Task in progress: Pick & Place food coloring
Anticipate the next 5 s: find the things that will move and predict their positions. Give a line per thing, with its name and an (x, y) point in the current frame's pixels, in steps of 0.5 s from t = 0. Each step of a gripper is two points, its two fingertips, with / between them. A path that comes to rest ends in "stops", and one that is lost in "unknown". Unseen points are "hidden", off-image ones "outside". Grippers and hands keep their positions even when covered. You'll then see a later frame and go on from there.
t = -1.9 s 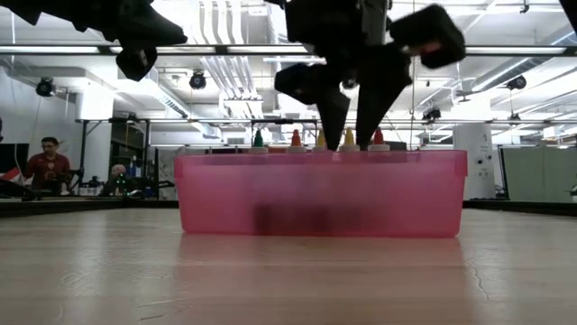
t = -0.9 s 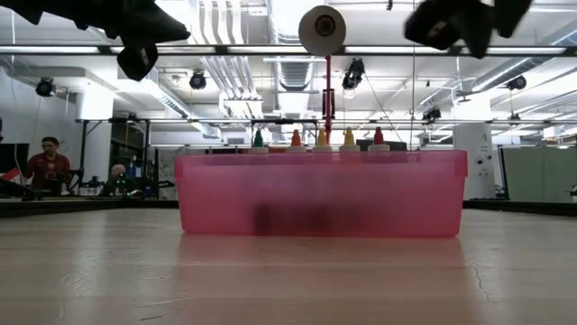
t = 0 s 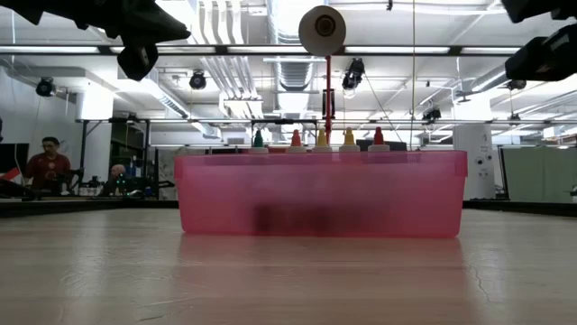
small food coloring bottle: hidden hidden hidden hidden hidden hidden hidden hidden hidden (418, 130) (392, 165)
robot's right gripper: outside outside outside outside outside outside outside (536, 97)/(524, 104) (459, 86)/(452, 92) (421, 120)/(416, 125) (392, 153)/(389, 156)

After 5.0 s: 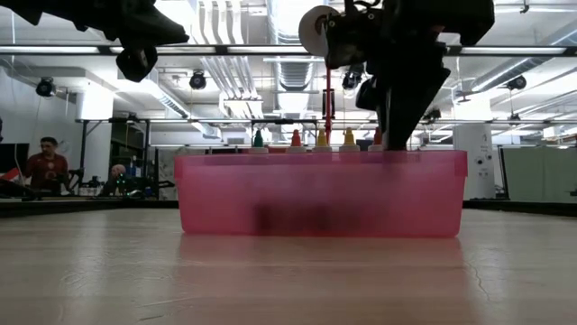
small food coloring bottle: (392, 165) (386, 192) (381, 210) (380, 215) stops
robot's right gripper: (392, 153)/(389, 156) (389, 178)/(386, 179) (391, 199)/(388, 200) (391, 202)/(388, 203) (393, 202)/(387, 203) (393, 181)/(388, 183) (375, 123)/(374, 124) (371, 73)/(371, 73) (394, 29)/(394, 29) (408, 20)/(408, 20) (413, 34)/(413, 34)

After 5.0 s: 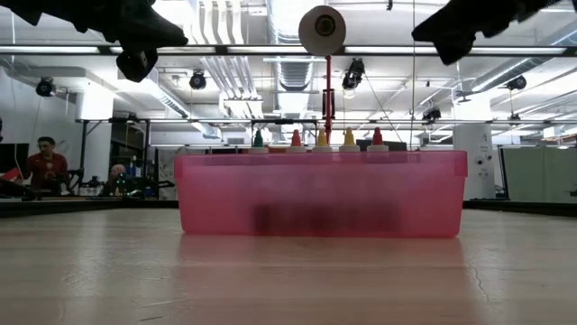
robot's left gripper: (186, 40)/(186, 40) (186, 30)/(186, 30) (181, 33)/(181, 33) (175, 55)/(175, 55) (168, 76)/(168, 76) (164, 76)/(164, 76) (163, 71)/(163, 71) (162, 67)/(162, 67) (162, 68)/(162, 68) (161, 67)/(161, 67) (159, 56)/(159, 56)
robot's right gripper: (413, 34)/(413, 34) (444, 32)/(444, 32) (464, 47)/(464, 47) (468, 57)/(468, 57) (473, 55)/(473, 55) (477, 52)/(477, 52) (482, 35)/(482, 35) stops

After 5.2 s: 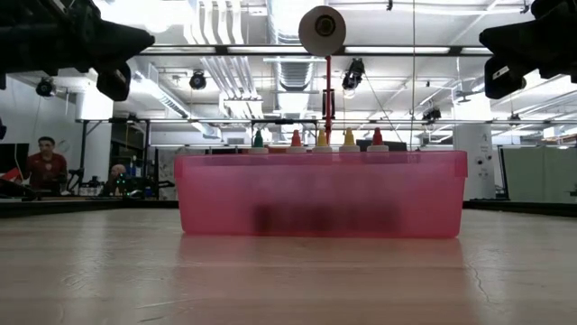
robot's left gripper: (157, 53)/(157, 53) (157, 50)/(157, 50) (154, 44)/(154, 44) (149, 53)/(149, 53) (141, 73)/(141, 73) (132, 79)/(132, 79) (131, 92)/(131, 92) stops

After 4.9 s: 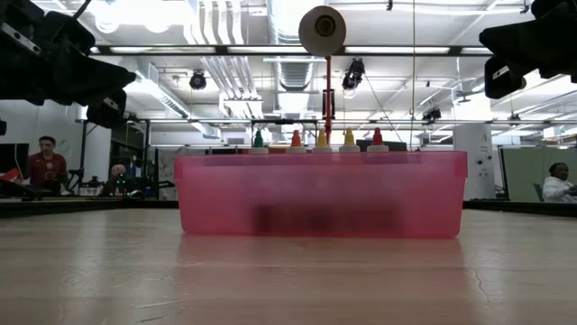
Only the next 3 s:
robot's right gripper: (482, 36)/(482, 36) (464, 50)/(464, 50) (458, 68)/(458, 68) (459, 77)/(459, 77) stops

